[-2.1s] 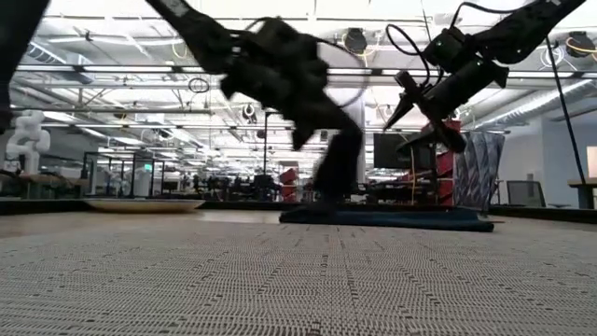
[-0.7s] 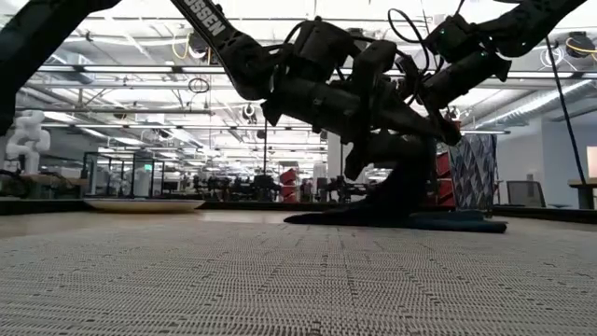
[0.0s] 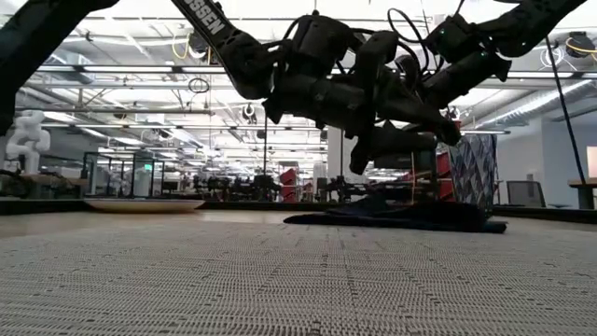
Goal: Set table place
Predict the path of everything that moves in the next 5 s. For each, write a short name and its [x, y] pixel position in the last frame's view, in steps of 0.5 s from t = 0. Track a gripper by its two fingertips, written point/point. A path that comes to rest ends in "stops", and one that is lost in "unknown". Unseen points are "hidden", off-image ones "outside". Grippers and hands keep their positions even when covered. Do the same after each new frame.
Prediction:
dark blue cloth napkin: [403, 216] [403, 216] [403, 216] [375, 214] [348, 213] [331, 212] stops
left gripper: [449, 130]/[436, 146] [361, 172]/[354, 179] [326, 204]/[321, 204] [320, 195]/[315, 196] [314, 186]/[309, 188] [308, 184]/[303, 186] [304, 191]/[298, 193] [301, 197]/[294, 199] [298, 202]/[290, 204] [296, 204]/[289, 205] [301, 200]/[294, 201]
right gripper: [382, 127]/[394, 148] [419, 88]/[424, 104] [451, 128]/[457, 133] [439, 125]/[445, 129] [428, 121]/[433, 126] [420, 119]/[426, 125] [419, 119]/[427, 126] stops

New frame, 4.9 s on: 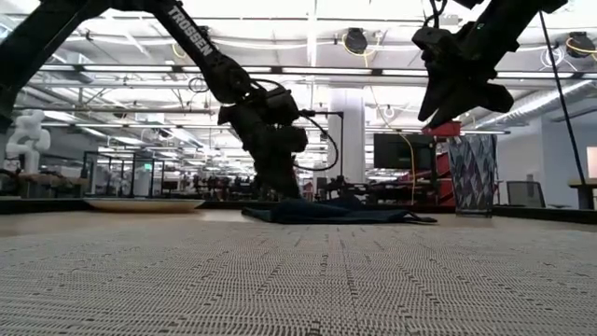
dark blue cloth napkin: [331, 212] [331, 212] [331, 212] [333, 212] [321, 212] [300, 213] [279, 215] [276, 215] [277, 215] [279, 212] [280, 208]
left gripper: [301, 201]/[295, 202] [298, 197]/[290, 200] [296, 195]/[285, 199] [299, 204]/[279, 206] [280, 207]/[272, 207] [274, 198]/[267, 198] [269, 189]/[263, 189] [246, 195]/[239, 195] [232, 207]/[220, 207] [241, 196]/[230, 196] [257, 177]/[250, 179]

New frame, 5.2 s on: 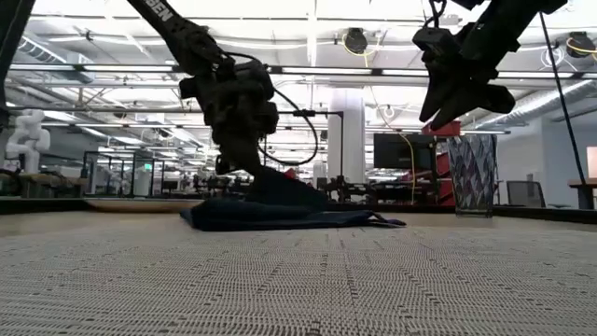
dark blue cloth napkin: [280, 207] [288, 208] [292, 210] [292, 214] [292, 216] [294, 216] stops
left gripper: [262, 171]/[257, 174] [307, 147]/[302, 151] [335, 147]/[331, 150] [355, 164]/[351, 168] [365, 170]/[362, 174] [368, 167]/[365, 171] [376, 142]/[373, 153] [344, 157]/[339, 167] [221, 202]/[213, 201] [205, 207]/[199, 206] [214, 204]/[206, 203]
right gripper: [420, 120]/[431, 130] [408, 110]/[418, 120] [396, 96]/[405, 109] [392, 91]/[401, 104] [393, 91]/[401, 105] [393, 91]/[401, 105] [393, 91]/[401, 105] [393, 91]/[401, 105] [400, 99]/[409, 111] [380, 113]/[387, 126] [363, 154]/[374, 166]

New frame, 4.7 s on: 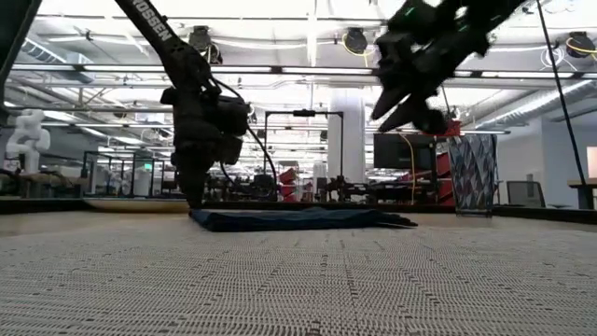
dark blue cloth napkin: [297, 219] [297, 219] [276, 219] [196, 219] [197, 220] [213, 222] [229, 224] [239, 225] stops
grey woven placemat: [302, 273] [302, 273] [298, 274] [279, 274] [279, 274] [282, 274] [285, 274] stops
left gripper: [199, 209]/[193, 208] [235, 203]/[228, 202] [252, 203]/[245, 204] [160, 220]/[154, 219] [230, 210]/[225, 210] [262, 190]/[256, 189] [293, 170]/[288, 169] [285, 170]/[280, 167] [230, 194]/[227, 188] stops
right gripper: [371, 119]/[379, 132] [373, 155]/[382, 164] [395, 158]/[401, 161] [400, 160]/[407, 164] [391, 153]/[397, 157] [382, 153]/[389, 160] [374, 154]/[380, 163] [362, 166]/[372, 177] [348, 193]/[365, 206] [343, 205]/[356, 217] [352, 213]/[355, 217]

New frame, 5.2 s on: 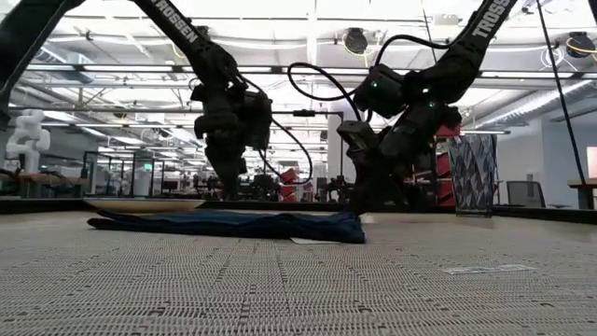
dark blue cloth napkin: [237, 225] [237, 225] [237, 225] [244, 221] [252, 216] [257, 212] [258, 211] [258, 211] [259, 208] [260, 203] [261, 197]
left gripper: [236, 198]/[231, 193] [229, 202]/[224, 196] [220, 212]/[215, 210] [223, 201]/[217, 200] [225, 191]/[220, 190] [226, 178]/[222, 177] [227, 173]/[223, 172] [228, 175]/[223, 174] [229, 169]/[224, 168] [227, 161]/[222, 160] [219, 154]/[214, 153]
right gripper: [352, 213]/[355, 217] [352, 213]/[355, 217] [352, 213]/[355, 217] [350, 202]/[353, 206] [347, 191]/[351, 195] [341, 180]/[345, 183] [335, 175]/[339, 179] [335, 175]/[339, 179] [333, 170]/[337, 174] [332, 160]/[336, 164] [336, 149]/[339, 154]

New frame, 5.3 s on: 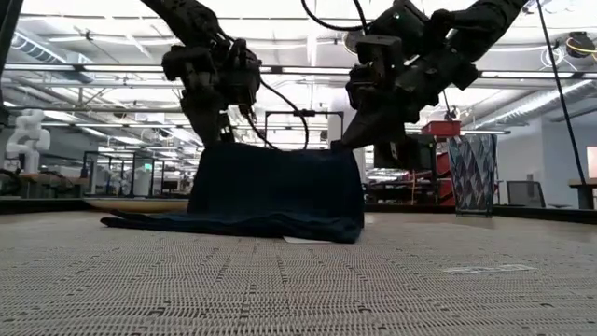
dark blue cloth napkin: [261, 194] [259, 195] [257, 195] [250, 207] [185, 218] [165, 216] [149, 214] [150, 217] [151, 220] [152, 221] [157, 220]
left gripper: [215, 149]/[210, 148] [194, 161]/[188, 159] [173, 172]/[167, 170] [165, 175]/[158, 174] [90, 197]/[81, 195] [70, 182]/[62, 180] [60, 171]/[54, 170] [85, 170]/[91, 178] [110, 168]/[129, 187] [194, 176]/[216, 190] [205, 184]/[225, 194]
right gripper: [338, 143]/[341, 147] [339, 142]/[343, 147] [340, 141]/[344, 147] [357, 173]/[362, 187] [372, 153]/[373, 196] [373, 159]/[378, 200] [379, 162]/[386, 203] [405, 153]/[407, 202] [432, 144]/[428, 201] [442, 158]/[442, 207] [462, 240]/[479, 245]

